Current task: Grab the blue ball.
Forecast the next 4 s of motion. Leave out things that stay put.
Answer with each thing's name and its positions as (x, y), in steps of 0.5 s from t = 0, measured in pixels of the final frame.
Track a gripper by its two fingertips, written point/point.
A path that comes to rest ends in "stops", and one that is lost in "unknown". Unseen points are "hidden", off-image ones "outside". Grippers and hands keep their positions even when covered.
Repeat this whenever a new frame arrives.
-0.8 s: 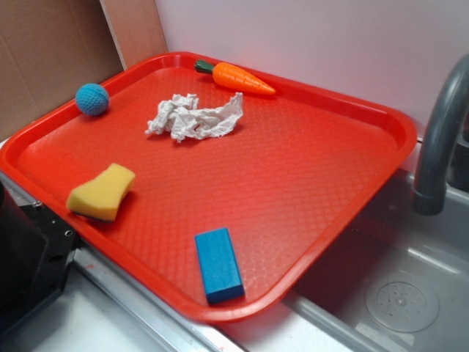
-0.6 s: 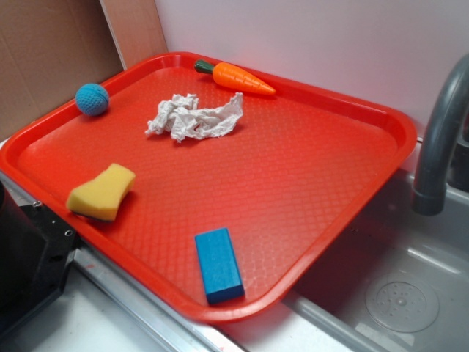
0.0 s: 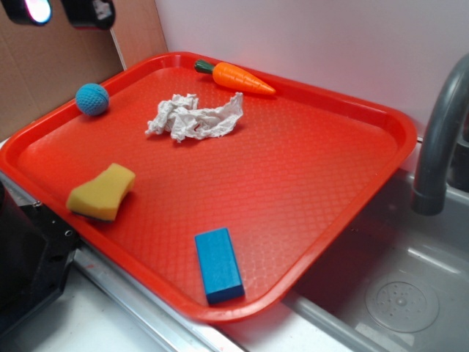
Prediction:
blue knitted ball: (92, 100) (92, 100) (92, 100) (92, 100) (92, 100) (92, 101) (83, 71) (83, 55) (109, 45)
robot's right gripper: (50, 26)/(102, 27) (59, 51)/(116, 36) (60, 51)/(116, 36) (48, 79)/(94, 53) (66, 97)/(109, 76) (84, 114)/(121, 99) (77, 78)/(107, 69) (77, 54)/(107, 51) (114, 49)/(139, 52)

